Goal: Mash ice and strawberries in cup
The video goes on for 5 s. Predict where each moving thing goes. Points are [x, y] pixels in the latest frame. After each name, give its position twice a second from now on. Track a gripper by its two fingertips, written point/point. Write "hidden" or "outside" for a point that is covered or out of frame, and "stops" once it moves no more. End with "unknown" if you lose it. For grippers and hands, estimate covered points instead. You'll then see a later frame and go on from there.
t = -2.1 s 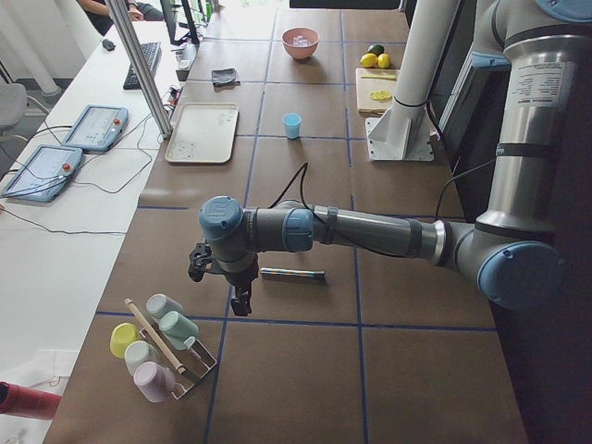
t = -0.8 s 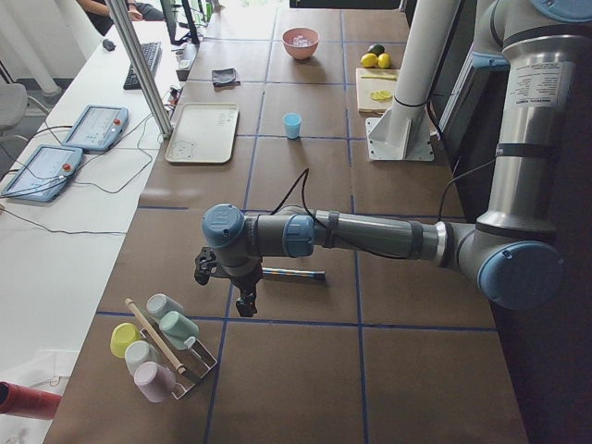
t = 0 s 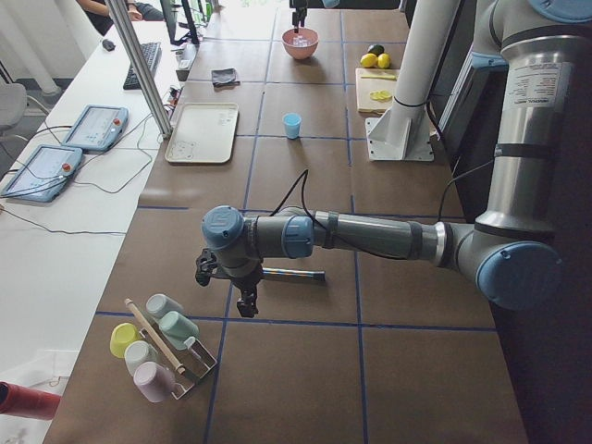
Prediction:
clear ice cube: [301, 41] [301, 41] [301, 41] [301, 41] [299, 39] [298, 36] [296, 50] [295, 83] [294, 105] hidden hidden
robot's right gripper: [298, 38]/[303, 32] [301, 46]/[307, 40] [303, 49]/[308, 43] [302, 49]/[307, 44] [304, 49]/[306, 47] [303, 44]/[304, 42] [292, 47]/[294, 46] [292, 87]/[294, 86] [293, 112]/[295, 111] [292, 116]/[295, 114] [288, 113]/[294, 110]

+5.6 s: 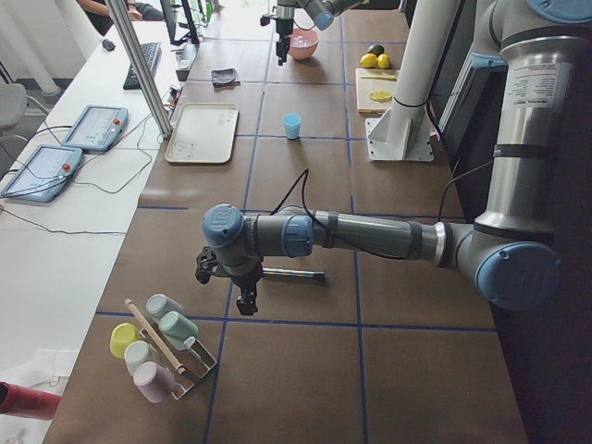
clear ice cube: [302, 40] [302, 40] [302, 40] [302, 40] [302, 40] [302, 40] [302, 40] [303, 35] [299, 50] [296, 74] [297, 104]
robot's right gripper: [281, 69]/[284, 66] [299, 46]/[297, 41] [305, 43]/[300, 36] [304, 46]/[299, 38] [303, 46]/[299, 39] [303, 47]/[299, 40] [301, 45]/[300, 43] [304, 41]/[302, 39] [296, 45]/[296, 43] [296, 81]/[297, 79] [297, 112]/[298, 110]

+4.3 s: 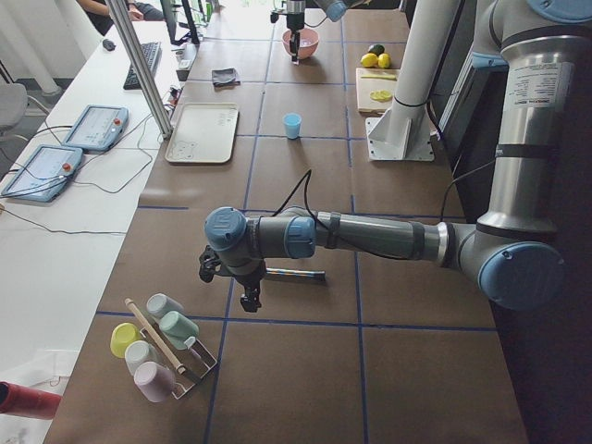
clear ice cube: [296, 63] [297, 93] [297, 113] hidden hidden hidden hidden hidden hidden hidden hidden
robot's right gripper: [294, 65]/[295, 63] [297, 104]/[299, 102] [295, 117]/[297, 115] [292, 120]/[294, 118] [291, 121]/[294, 116] [287, 118]/[294, 110] [286, 98]/[291, 91] [288, 63]/[290, 55] [294, 44]/[294, 35] stops

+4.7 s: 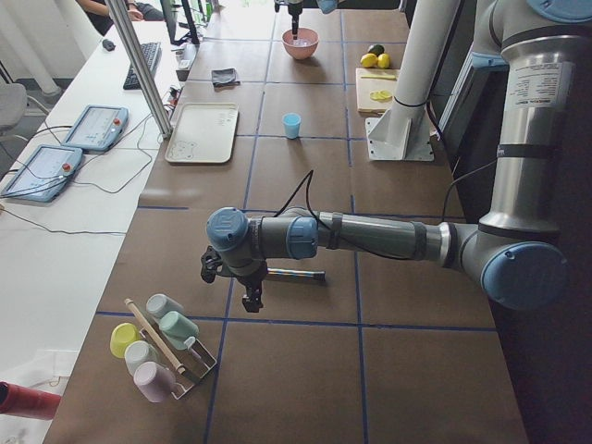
clear ice cube: [296, 43] [296, 43] [296, 43] [294, 43] [290, 43] [285, 43] [285, 58] [290, 92] [291, 112] [290, 117] hidden
robot's right gripper: [296, 44]/[298, 34] [295, 48]/[296, 39] [295, 50]/[296, 42] [296, 50]/[297, 44] [297, 48]/[297, 47] [290, 43]/[291, 41] [283, 62]/[285, 61] [288, 101]/[291, 100] [289, 116]/[292, 114] [288, 120]/[291, 118] [286, 120]/[292, 115]

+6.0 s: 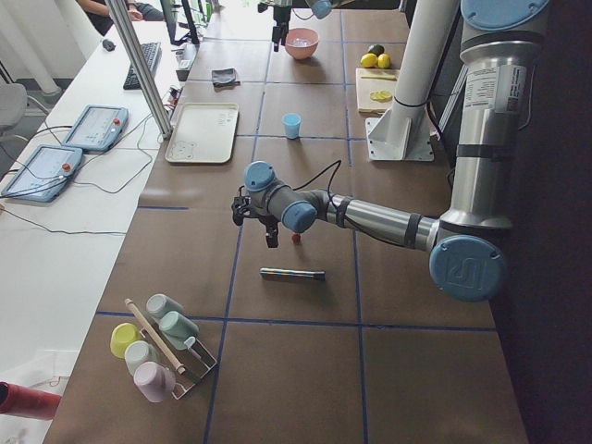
robot's left gripper: [275, 245]/[276, 221] [293, 241]/[292, 220] [296, 245]/[295, 225] [296, 247]/[296, 228] [295, 240]/[295, 233] [287, 205]/[286, 198] [291, 151]/[290, 144] [294, 129]/[293, 122] [294, 121]/[292, 115] [294, 120]/[292, 113] [292, 123]/[289, 109]

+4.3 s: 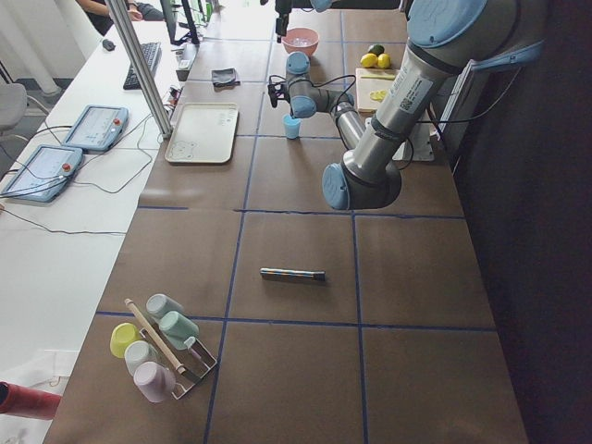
steel muddler with black tip: [292, 274] [292, 274] [292, 274] [292, 274] [292, 274] [292, 274] [292, 274] [292, 274] [291, 267] [287, 252] [283, 237]
robot's left gripper: [294, 120]/[292, 113] [293, 122]/[291, 111] [288, 124]/[284, 108] [275, 159]/[274, 141] [269, 231]/[274, 212] [273, 272]/[276, 252] [276, 284]/[277, 265] [276, 283]/[278, 264] [278, 283]/[280, 264] [278, 282]/[281, 266] [278, 268]/[279, 261]
robot's right gripper: [280, 47]/[284, 41] [281, 46]/[285, 41] [281, 44]/[285, 38] [279, 30]/[283, 24] [280, 24]/[282, 17] stops

